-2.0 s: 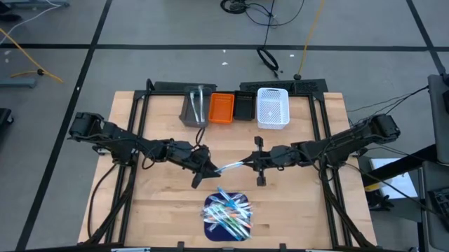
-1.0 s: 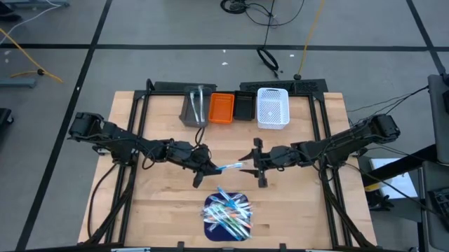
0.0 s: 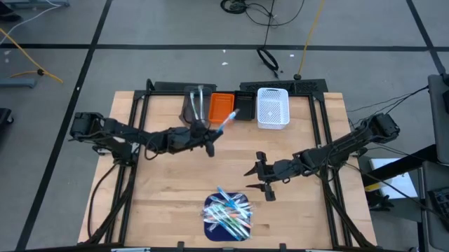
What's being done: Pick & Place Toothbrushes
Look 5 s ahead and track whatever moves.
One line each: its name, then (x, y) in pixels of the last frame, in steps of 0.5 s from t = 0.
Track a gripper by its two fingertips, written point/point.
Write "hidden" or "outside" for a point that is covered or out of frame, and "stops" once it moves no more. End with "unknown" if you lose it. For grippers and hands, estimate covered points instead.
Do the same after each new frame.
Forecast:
wrapped blue toothbrush: (227, 121) (219, 105) (213, 97) (223, 93) (227, 90) (226, 90) (227, 91) (227, 97) (227, 102) stops
robot's left gripper: (222, 131)/(223, 132) (217, 115)/(218, 116) (214, 107)/(214, 107) (222, 102)/(223, 102) (225, 99)/(225, 99) (223, 98)/(225, 98) (224, 98)/(224, 98) (223, 97)/(225, 98) (233, 106)/(235, 108) (233, 134)/(234, 137) (228, 153)/(229, 156)
robot's right gripper: (246, 186)/(244, 176) (245, 186)/(243, 176) (245, 186)/(243, 176) (245, 188)/(243, 178) (245, 188)/(243, 178) (245, 188)/(243, 178) (245, 188)/(243, 178) (245, 188)/(243, 178) (246, 188)/(244, 178) (243, 202)/(241, 192) (239, 219)/(237, 209)

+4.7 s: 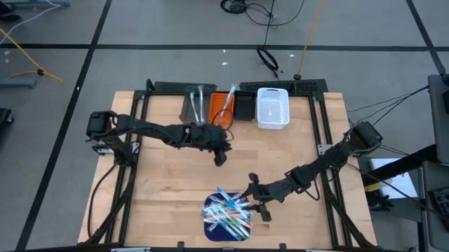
wrapped green toothbrush: (229, 213) (228, 212) (227, 212) (226, 210) (227, 207) (229, 202) stops
robot's left gripper: (231, 145)/(232, 148) (227, 157)/(228, 160) (224, 166)/(225, 169) (224, 165)/(225, 169) (224, 165)/(225, 169) (226, 163)/(227, 167) stops
robot's right gripper: (241, 210)/(239, 200) (236, 224)/(233, 214) (230, 226)/(228, 217) (229, 217)/(229, 215) (229, 214)/(229, 214) (232, 201)/(232, 201) (241, 193)/(241, 193) (244, 192)/(244, 188) (239, 198)/(239, 189) (238, 198)/(238, 189) (236, 199)/(236, 191)

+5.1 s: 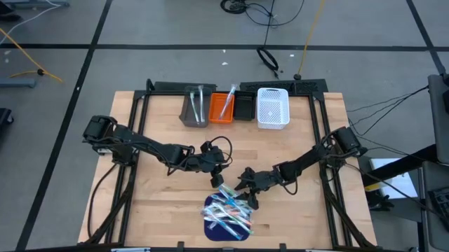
wrapped green toothbrush: (231, 200) (228, 199) (230, 193) (237, 180) (250, 174) (250, 174) (251, 173) (248, 170) (245, 171) (243, 169) (244, 167)
wrapped purple toothbrush: (222, 203) (221, 202) (222, 197) (227, 184) (234, 181) (234, 180) (233, 179) (232, 178) (229, 183) (247, 185) (247, 185)
wrapped blue toothbrush: (231, 200) (231, 201) (232, 201) (234, 196) (227, 200) (225, 192) stops
robot's left gripper: (227, 162)/(229, 165) (227, 162)/(229, 165) (227, 162)/(229, 165) (229, 162)/(230, 165) (230, 162)/(231, 165) (231, 162)/(233, 166) (234, 164)/(236, 167) (241, 163)/(242, 167) stops
robot's right gripper: (235, 198)/(234, 190) (236, 196)/(236, 192) (234, 193)/(234, 193) (241, 179)/(241, 179) (253, 173)/(253, 173) (255, 175)/(255, 175) (256, 174)/(256, 174) (254, 175)/(254, 175) (249, 179)/(249, 179) (248, 176)/(248, 176) (249, 172)/(249, 172)

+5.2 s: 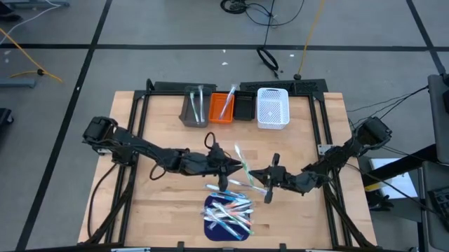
wrapped green toothbrush: (244, 166) (243, 165) (243, 163) (230, 152) (212, 121) (204, 108) (199, 102) stops
robot's left gripper: (242, 163)/(243, 166) (243, 158)/(244, 162) (244, 159)/(244, 159) (235, 154)/(235, 154) (213, 122)/(213, 122) (204, 97)/(204, 97) (198, 91)/(198, 92) (200, 96)/(200, 96) (196, 99)/(197, 99) (193, 98)/(198, 99) (195, 99)/(202, 102)
robot's right gripper: (249, 172)/(249, 172) (246, 173)/(246, 173) (246, 173)/(246, 173) (246, 178)/(248, 170) (246, 181)/(247, 172) stops

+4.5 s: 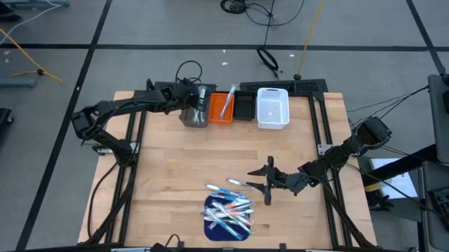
wrapped purple toothbrush: (246, 185) (246, 185) (246, 185) (243, 181) (241, 177) (239, 174) (232, 164) (230, 159) (232, 155) (234, 151) (238, 143)
robot's left gripper: (193, 97)/(198, 99) (196, 99)/(202, 102) (208, 118)/(213, 123) (212, 129)/(217, 136) (213, 137)/(217, 144) (219, 147)/(221, 155) (220, 155)/(221, 164) (220, 158)/(221, 166) (220, 159)/(220, 160) (219, 156)/(219, 157) (222, 149)/(222, 149)
robot's right gripper: (246, 182)/(247, 174) (248, 184)/(249, 176) (256, 190)/(257, 182) (260, 193)/(261, 186) (260, 189)/(260, 188) (254, 176)/(254, 175) (247, 163)/(247, 163) (245, 157)/(246, 156) (245, 157)/(246, 155) (247, 158)/(247, 152) (256, 161)/(256, 150)

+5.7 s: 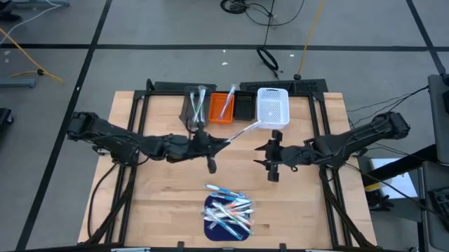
wrapped purple toothbrush: (243, 131) (236, 134) (241, 140) (250, 141) (256, 142) (257, 142) (264, 136) (272, 119) (276, 107) (275, 102) (274, 102)
robot's left gripper: (230, 141)/(230, 142) (226, 147)/(226, 147) (231, 149)/(231, 150) (241, 151)/(241, 151) (246, 151)/(246, 152) (246, 149)/(247, 153) (245, 144)/(246, 148) (245, 152)/(246, 157) stops
robot's right gripper: (254, 159)/(255, 150) (248, 150)/(251, 140) (253, 147)/(253, 137) (252, 145)/(253, 136) (252, 143)/(253, 135) (251, 141)/(251, 140) (259, 135)/(259, 135) (272, 116)/(272, 116) (275, 101)/(276, 101) (271, 99)/(272, 99) (267, 102)/(268, 102)

